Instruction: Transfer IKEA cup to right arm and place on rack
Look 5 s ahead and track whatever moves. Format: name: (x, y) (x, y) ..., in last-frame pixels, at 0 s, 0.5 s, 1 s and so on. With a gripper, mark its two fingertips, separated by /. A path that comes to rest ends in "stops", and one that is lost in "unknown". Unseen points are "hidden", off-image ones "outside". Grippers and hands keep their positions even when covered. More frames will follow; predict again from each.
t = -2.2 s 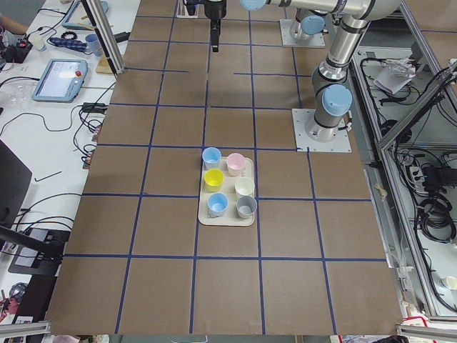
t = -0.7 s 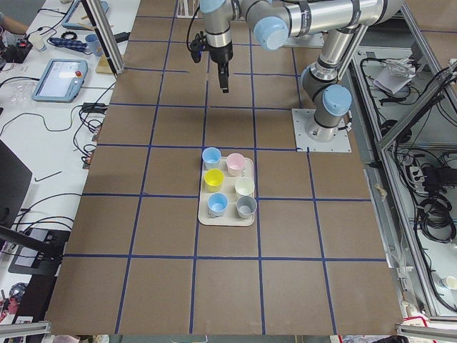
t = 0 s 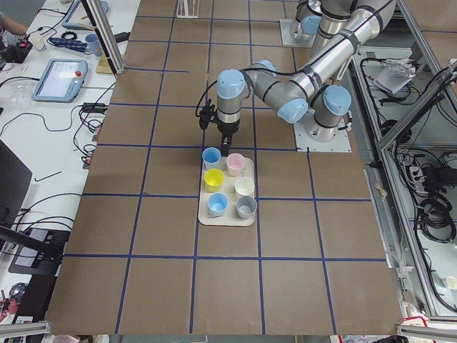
pink plastic cup: (235, 164) (235, 164) (235, 164) (235, 164) (235, 164) (233, 164) hidden hidden hidden hidden (226, 11)
robot's left gripper: (226, 156)/(229, 138) (230, 172)/(234, 154) (230, 177)/(234, 159) (231, 176)/(234, 163) (231, 176)/(233, 167) (232, 173)/(232, 171) (234, 168)/(234, 168) (234, 146)/(234, 145) (231, 96)/(231, 95) (228, 50)/(228, 49) (226, 17)/(226, 16)

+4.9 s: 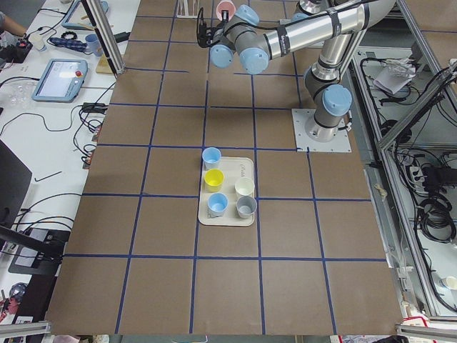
robot's left gripper: (226, 20)/(226, 20) outside outside outside outside outside outside outside outside outside (231, 4)/outside

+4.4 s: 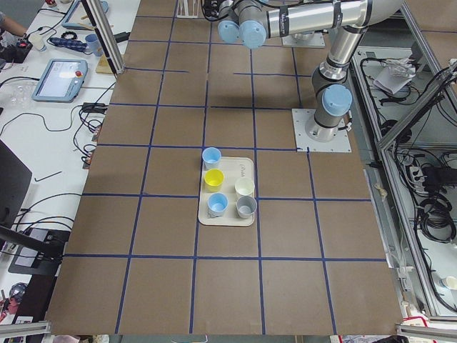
robot's left gripper: outside (230, 1)/outside (226, 25)/(226, 10) (213, 58)/(213, 43) (206, 61)/(208, 48) (204, 58)/(207, 45) (205, 60)/(208, 45) (206, 60)/(209, 47) (206, 58)/(210, 45) (209, 58)/(212, 45) (211, 57)/(214, 43)

